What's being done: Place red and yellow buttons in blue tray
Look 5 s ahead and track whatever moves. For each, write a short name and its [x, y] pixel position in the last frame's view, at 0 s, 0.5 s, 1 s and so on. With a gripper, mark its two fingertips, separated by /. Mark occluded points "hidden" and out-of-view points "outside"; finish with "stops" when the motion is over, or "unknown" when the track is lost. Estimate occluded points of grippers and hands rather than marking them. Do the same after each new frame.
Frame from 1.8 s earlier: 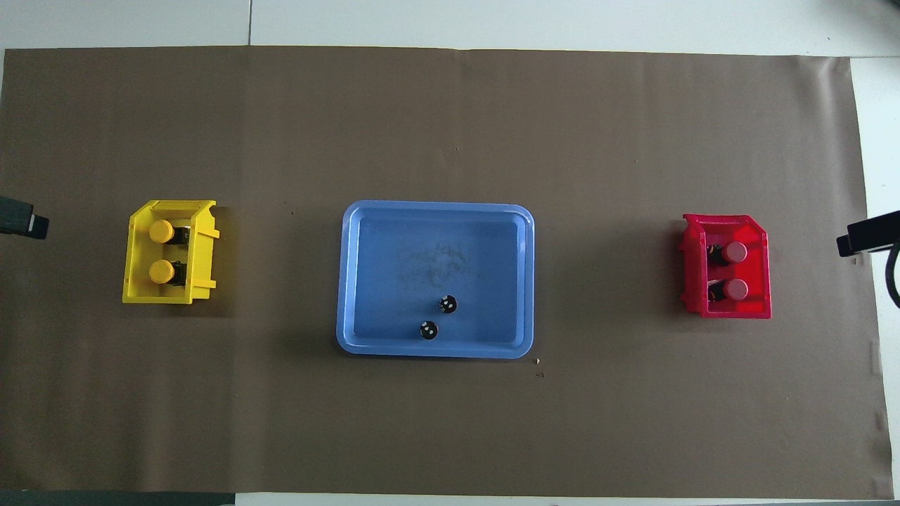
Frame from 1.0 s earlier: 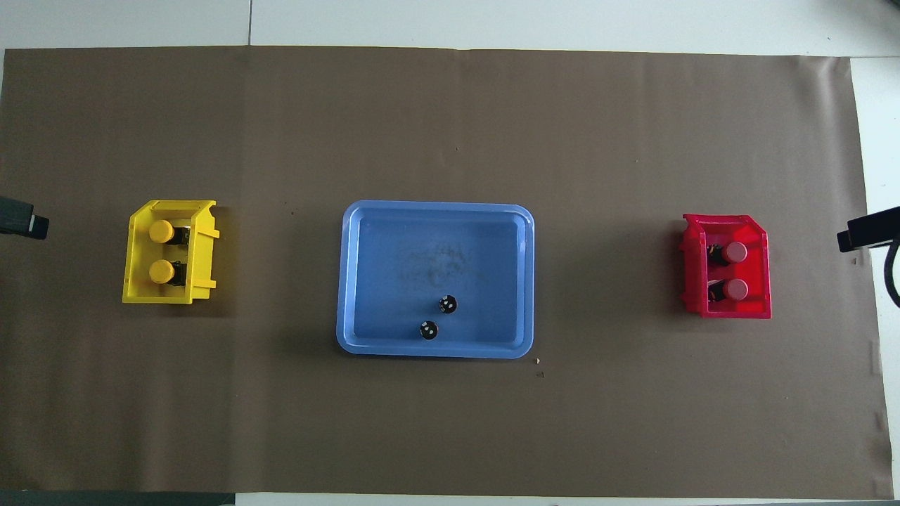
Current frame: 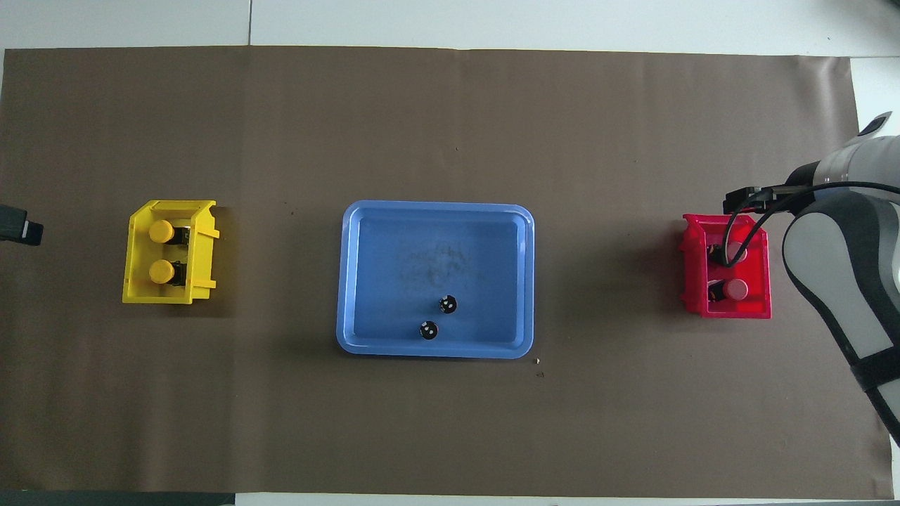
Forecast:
red push button: [727, 253] [727, 253] [727, 253] [727, 253] [727, 253] [735, 252] [708, 206] hidden hidden hidden [447, 246]
yellow push button: [169, 232] [169, 232] [169, 232] [169, 232] [169, 232] [169, 232] [169, 232] [169, 232] [169, 232] [163, 228] [212, 227]
robot's left gripper: [30, 234]/outside [36, 243]/outside [40, 249]/outside [40, 249]/outside [41, 250]/outside [43, 249]/outside [118, 235]/[67, 236] [161, 233]/[122, 235] [173, 231]/[136, 232] [176, 233]/[154, 234] [155, 204]/[129, 206]
robot's right gripper: [768, 205]/[728, 206] [752, 228]/[714, 231] [750, 235]/[714, 241] [747, 245]/[711, 251] [746, 248]/[715, 253] [753, 246]/[730, 251] [754, 196]/[726, 202] [530, 209]/[504, 206] [459, 240]/[437, 236] [490, 230]/[443, 221] [696, 199]/[633, 199]

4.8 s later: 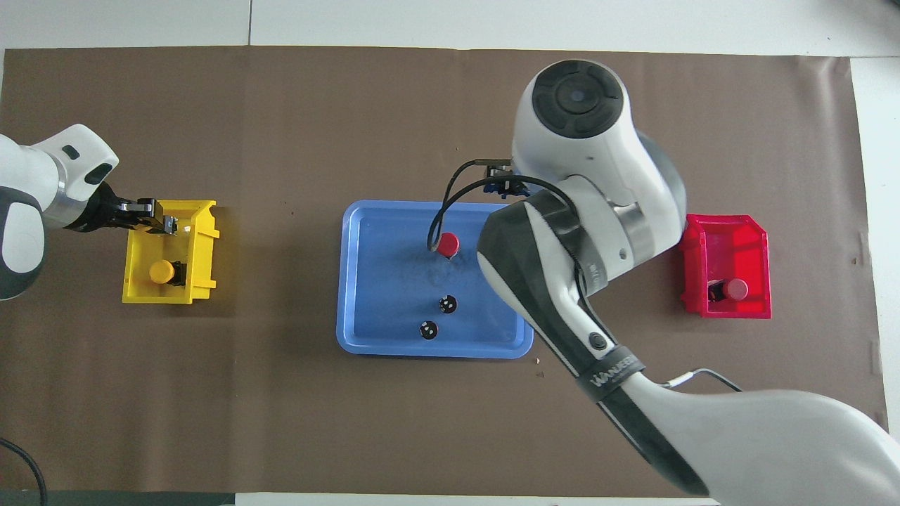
red push button: [728, 290] [728, 290] [728, 290] [728, 290] [728, 290] [728, 290] [724, 278] [702, 221] hidden hidden [499, 247]
yellow push button: [156, 224] [271, 230] [386, 237] [419, 242] [413, 248] stops
robot's left gripper: [158, 221]/[134, 222] [260, 209]/[235, 214] [382, 243]/[358, 249] [418, 250]/[397, 256] [419, 229]/[381, 242] [292, 192]/[232, 201] [101, 221]/[27, 220] [120, 237]/[68, 239] [152, 256]/[109, 260] [176, 267]/[137, 270] [177, 272]/[146, 274]
robot's right gripper: [564, 196]/[506, 192] [769, 245]/[710, 252] [755, 264]/[716, 271] [747, 267]/[711, 273] [745, 277]/[711, 284] [750, 286]/[717, 292] [750, 281]/[728, 285] [658, 207]/[631, 208] [525, 240]/[502, 238] [516, 247]/[491, 245] [600, 208]/[540, 203]

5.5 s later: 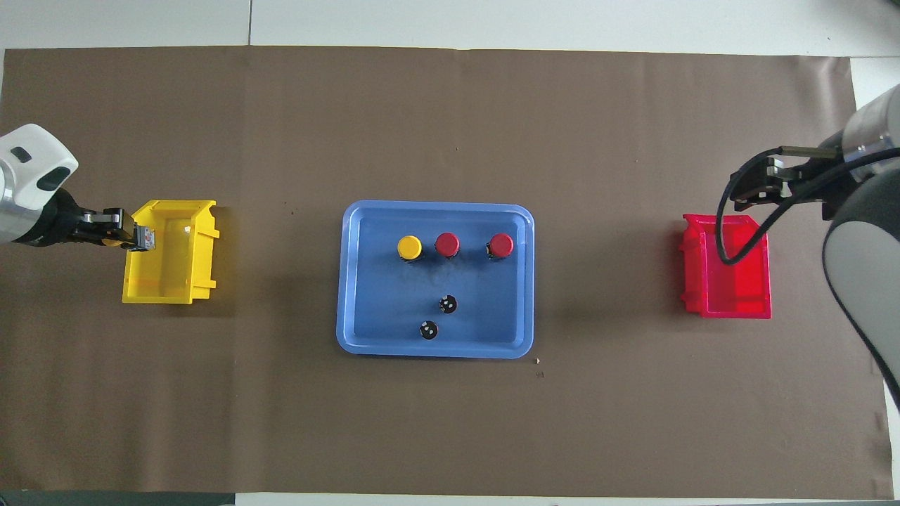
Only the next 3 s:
yellow push button: [131, 238] [300, 251] [348, 257] [369, 258] stops
robot's left gripper: [129, 234]/[103, 236] [307, 244]/[283, 249] [364, 251]/[341, 256] [372, 253]/[349, 258] [383, 248]/[337, 260] [287, 204]/[222, 209] [137, 197]/[67, 199]
robot's right gripper: [827, 211]/[745, 203] outside/[878, 240] outside/[867, 242] outside/[857, 237] outside/[838, 237] stops

